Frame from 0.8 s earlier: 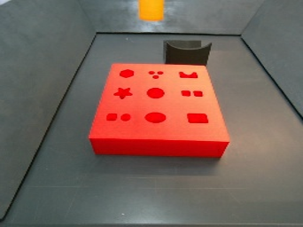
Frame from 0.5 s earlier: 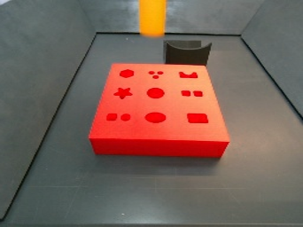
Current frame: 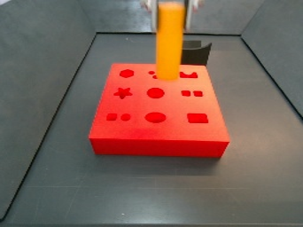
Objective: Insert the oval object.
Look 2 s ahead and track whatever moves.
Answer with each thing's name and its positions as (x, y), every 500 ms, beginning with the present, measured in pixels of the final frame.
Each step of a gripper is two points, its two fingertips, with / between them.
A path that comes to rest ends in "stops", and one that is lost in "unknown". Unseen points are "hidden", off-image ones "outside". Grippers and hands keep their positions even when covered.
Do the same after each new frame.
orange oval peg: (169, 42) (168, 67) (165, 85) (160, 91) (155, 97)
robot gripper: (154, 31)/(187, 30) (154, 59)/(184, 58) (151, 78)/(181, 77) (147, 85)/(176, 83) (143, 91)/(170, 89)

